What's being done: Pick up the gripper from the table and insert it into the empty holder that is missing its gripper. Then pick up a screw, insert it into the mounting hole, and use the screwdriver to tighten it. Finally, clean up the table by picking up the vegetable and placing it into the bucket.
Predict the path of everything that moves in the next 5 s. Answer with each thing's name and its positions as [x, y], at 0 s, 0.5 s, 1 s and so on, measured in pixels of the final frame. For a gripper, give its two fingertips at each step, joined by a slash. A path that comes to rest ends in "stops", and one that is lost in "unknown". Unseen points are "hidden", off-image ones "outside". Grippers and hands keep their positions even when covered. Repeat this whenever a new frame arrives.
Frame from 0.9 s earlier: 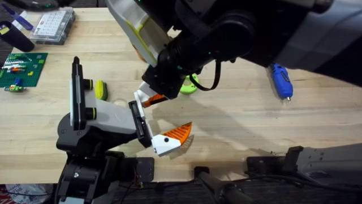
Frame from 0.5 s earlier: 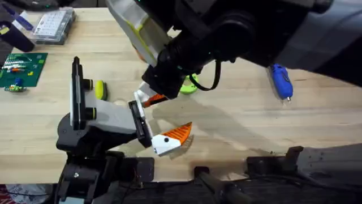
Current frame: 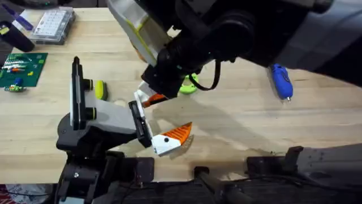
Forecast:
right gripper: [144, 98]/[147, 100] [143, 96]/[145, 99] [144, 97]/[146, 99] [144, 97]/[147, 100] [144, 100]/[147, 102] [143, 106]/[148, 101] [142, 109]/[149, 99] stops

